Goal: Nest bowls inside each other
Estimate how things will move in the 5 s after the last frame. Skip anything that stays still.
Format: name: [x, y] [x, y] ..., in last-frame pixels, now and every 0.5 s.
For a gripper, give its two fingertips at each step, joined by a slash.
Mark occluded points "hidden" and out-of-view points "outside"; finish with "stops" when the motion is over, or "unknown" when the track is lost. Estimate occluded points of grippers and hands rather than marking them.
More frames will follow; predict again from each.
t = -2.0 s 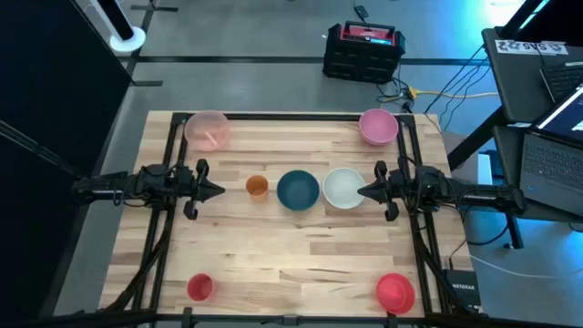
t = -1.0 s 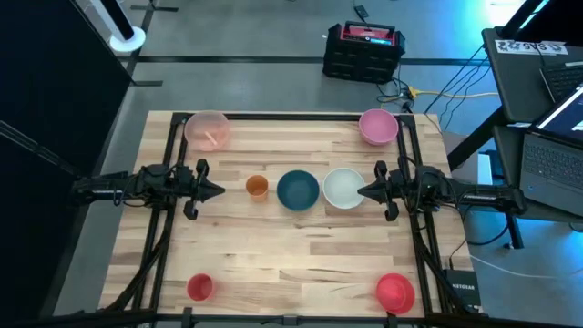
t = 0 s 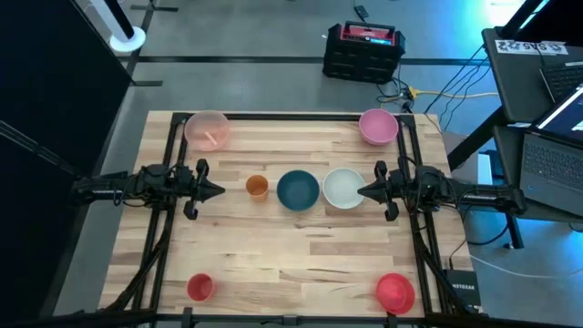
teal bowl: [298, 190] [298, 190] [298, 190] [298, 190] [298, 190] [298, 190] [298, 190] [298, 190] [298, 190] [320, 175] [337, 177]
robot's left gripper: [225, 192]/[225, 192] [225, 191]/[225, 191] [226, 188]/[225, 188] [229, 171]/[228, 178] [263, 147]/[265, 159] [283, 151]/[286, 161] [289, 159]/[291, 169] [291, 168]/[293, 176] [296, 177]/[296, 177] [321, 157]/[321, 157] [338, 158]/[338, 158]
robot's right gripper: [358, 192]/[358, 192] [358, 192]/[358, 192] [358, 192]/[358, 192] [358, 192]/[358, 192] [358, 192]/[358, 192] [358, 192]/[358, 192] [358, 191]/[358, 191] [358, 190]/[358, 190] [357, 189]/[357, 189] [359, 186]/[359, 186] [367, 177]/[367, 177]

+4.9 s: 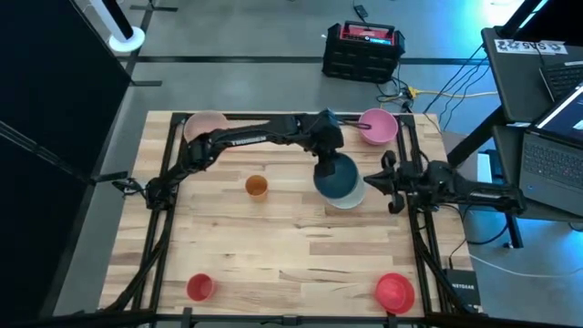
teal bowl: [336, 176] [338, 183] [340, 190] [340, 190] [340, 190] [340, 190] [340, 190] [340, 190] [340, 190] [340, 190] hidden
pink bowl: [378, 127] [378, 127] [378, 127] [378, 127] [378, 127] [378, 127] [378, 127] [378, 127] [372, 132] [352, 164] [345, 183]
robot's left gripper: [335, 158]/[335, 158] [347, 163]/[347, 163] [342, 164]/[342, 169] [337, 148]/[336, 156] [279, 134]/[280, 143] [231, 125]/[232, 135] [215, 122]/[217, 131] stops
robot's right gripper: [365, 179]/[365, 179] [371, 173]/[371, 173] [372, 174]/[372, 174] [362, 164]/[362, 164] [369, 136]/[372, 131] [375, 143]/[381, 134] [371, 145]/[376, 136] [368, 149]/[371, 142] [365, 153]/[365, 152] [347, 187]/[347, 187] [341, 207]/[341, 207]

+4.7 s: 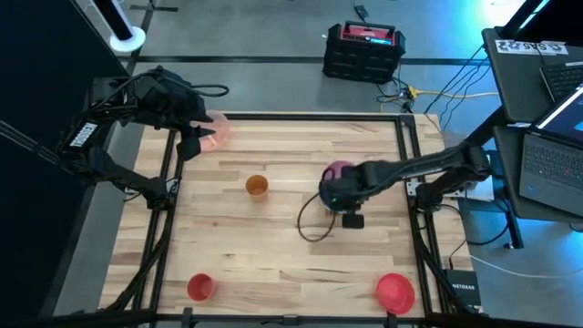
red bowl: [395, 293] [395, 293] [395, 293] [395, 293] [395, 293] [395, 293] [395, 293] [395, 293] [393, 291] [383, 282] [342, 206]
robot's right gripper: [344, 195]/[344, 195] [343, 210]/[343, 210] [351, 209]/[351, 205] [350, 206]/[350, 196] [358, 230]/[358, 218] [394, 269]/[393, 256] [396, 281]/[395, 269] [393, 282]/[392, 271] [390, 280]/[390, 273] [377, 260]/[377, 260] [349, 198]/[349, 198]

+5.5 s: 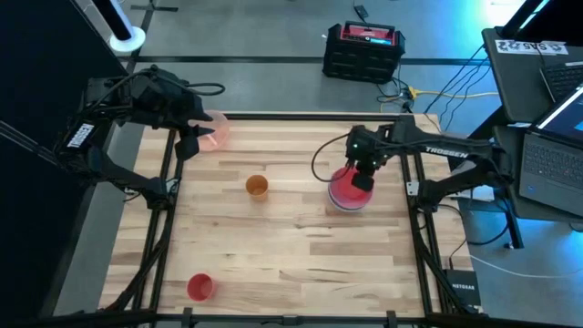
red cup: [201, 287] [201, 287] [201, 287] [201, 287] [201, 287] [201, 287] [202, 287] [210, 273] [235, 210] [252, 179] [254, 181]
robot's left gripper: [212, 120]/[213, 130] [212, 120]/[214, 130] [214, 126]/[215, 135] [220, 206]/[217, 215] [202, 255]/[198, 263] [203, 269]/[199, 277] [207, 273]/[203, 281] [224, 253]/[223, 256] [237, 189]/[237, 189] [248, 167]/[248, 167] [254, 168]/[254, 168]
robot's right gripper: [358, 171]/[358, 171] [356, 174]/[357, 170] [351, 169]/[355, 160] [345, 173]/[348, 163] stops

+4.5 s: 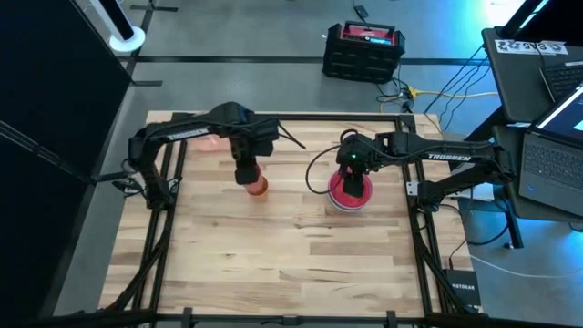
translucent pink bowl: [207, 131] [207, 131] [207, 131] [207, 131] [207, 131] [207, 131] [207, 131] [207, 131] [231, 130] [273, 143] [294, 169]
robot's left gripper: [248, 167]/[248, 167] [254, 168]/[254, 168] [253, 164]/[253, 165] [243, 145]/[243, 150] [217, 128]/[220, 131] [214, 139]/[217, 142] [218, 140]/[221, 143] [221, 145]/[222, 146] [246, 139]/[246, 139] [284, 156]/[284, 156] [293, 184]/[293, 184]
robot's right gripper: [341, 176]/[344, 166] [342, 176]/[344, 165] [341, 176]/[344, 165] [341, 176]/[344, 165] [340, 175]/[343, 165] [340, 175]/[343, 165] [340, 175]/[343, 165] [340, 176]/[343, 165] [343, 170]/[347, 160] [352, 158]/[358, 149] [363, 156]/[369, 147]

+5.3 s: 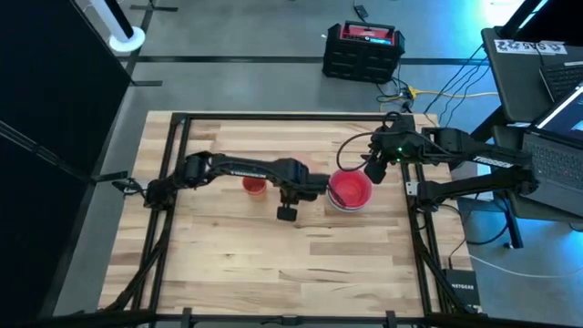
teal bowl: [349, 190] [349, 190] [349, 190] [349, 190] [349, 190] [349, 190] [349, 190] [345, 193] [320, 187] [300, 184] [297, 188]
white bowl: [349, 192] [349, 192] [349, 192] [349, 192] [349, 192] [349, 192] [349, 192] [345, 194] [319, 189] [300, 186] [297, 190]
pink bowl: [351, 188] [351, 188] [351, 188] [351, 188] [351, 188] [351, 188] [350, 188] [345, 191] [321, 185] [301, 183] [297, 186]
red bowl: [351, 188] [351, 188] [351, 188] [351, 188] [351, 188] [351, 188] [350, 188] [346, 191] [322, 185] [302, 182] [298, 186]
robot's left gripper: [291, 197]/[291, 197] [293, 206]/[292, 209] [295, 181]/[293, 188] [279, 143]/[279, 152] [254, 123]/[256, 132] [245, 118]/[248, 128] stops
robot's right gripper: [363, 157]/[369, 148] [362, 158]/[368, 148] [359, 160]/[364, 150] [359, 171]/[364, 162] [359, 174]/[364, 164] [359, 177]/[364, 169] [357, 183]/[362, 177] [353, 179]/[353, 179] [323, 167]/[323, 167] [304, 168]/[304, 168] [301, 169]/[301, 168]

